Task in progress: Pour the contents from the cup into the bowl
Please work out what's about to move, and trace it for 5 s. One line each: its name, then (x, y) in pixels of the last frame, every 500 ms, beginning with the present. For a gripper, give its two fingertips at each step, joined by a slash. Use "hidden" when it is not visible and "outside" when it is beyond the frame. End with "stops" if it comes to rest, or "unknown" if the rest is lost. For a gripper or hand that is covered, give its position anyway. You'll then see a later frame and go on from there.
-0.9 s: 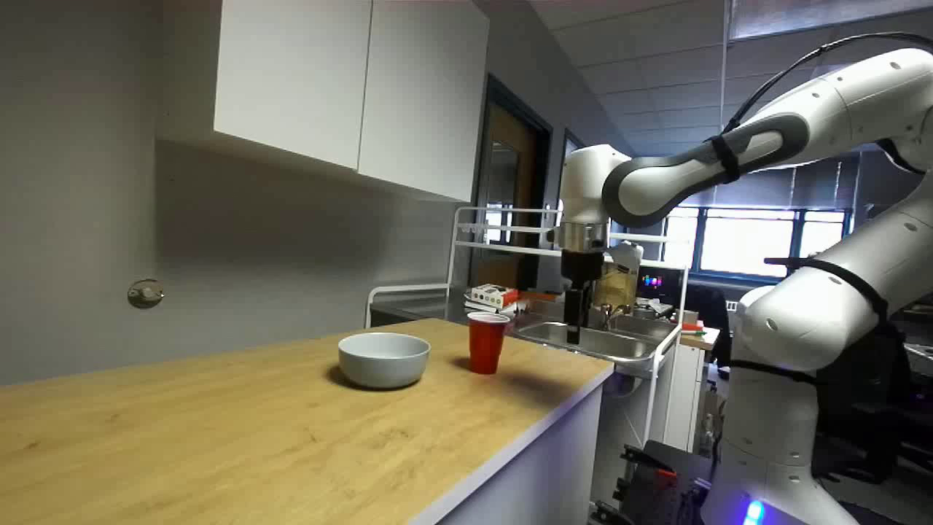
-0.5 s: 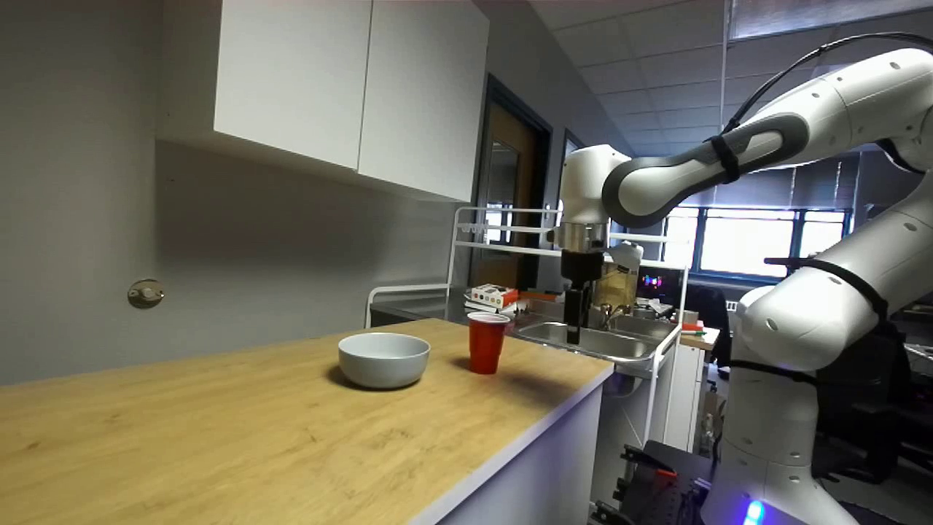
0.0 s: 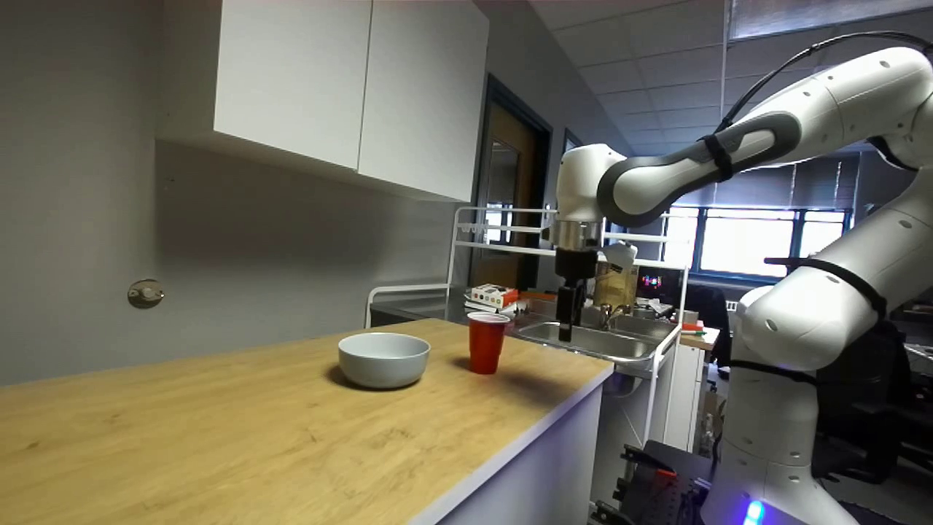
red plastic cup: (487, 343) (487, 343) (487, 343) (487, 343) (486, 343) (479, 342) (473, 337) (464, 315) (455, 293) (446, 277) (439, 279)
gripper: (574, 324)/(565, 339) (541, 306)/(525, 316) (524, 292)/(501, 295) (515, 313)/(489, 314) (505, 341)/(485, 343) (492, 340)/(488, 340) (487, 335)/(486, 335) (481, 306)/(481, 306) (475, 268)/(474, 268) (461, 270)/(461, 270) (452, 267)/(452, 267)

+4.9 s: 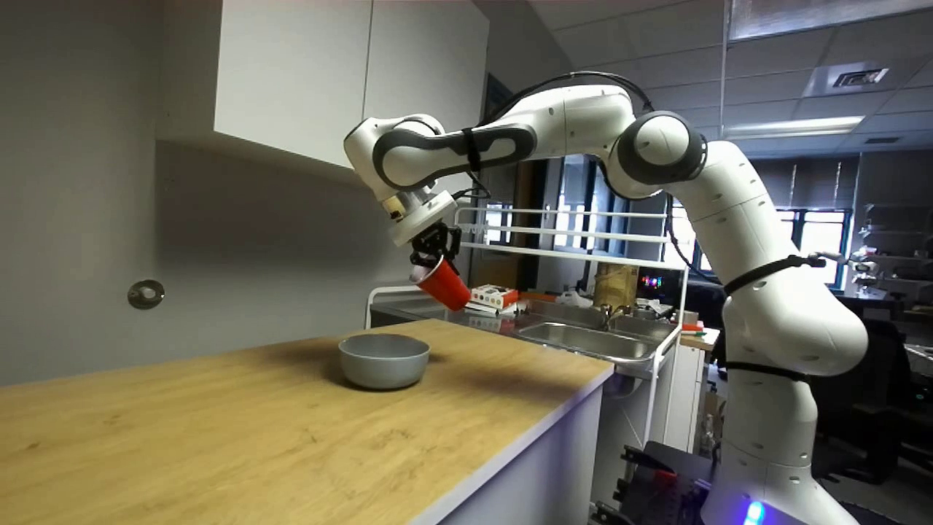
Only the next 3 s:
red plastic cup: (442, 283) (433, 268) (436, 257) (437, 249) hidden (430, 222) (430, 216)
gripper: (455, 272)/(455, 272) (446, 253)/(446, 254) (448, 236)/(448, 236) (447, 233)/(446, 233) (446, 220)/(445, 220) (444, 207)/(444, 208) (443, 202)/(443, 202)

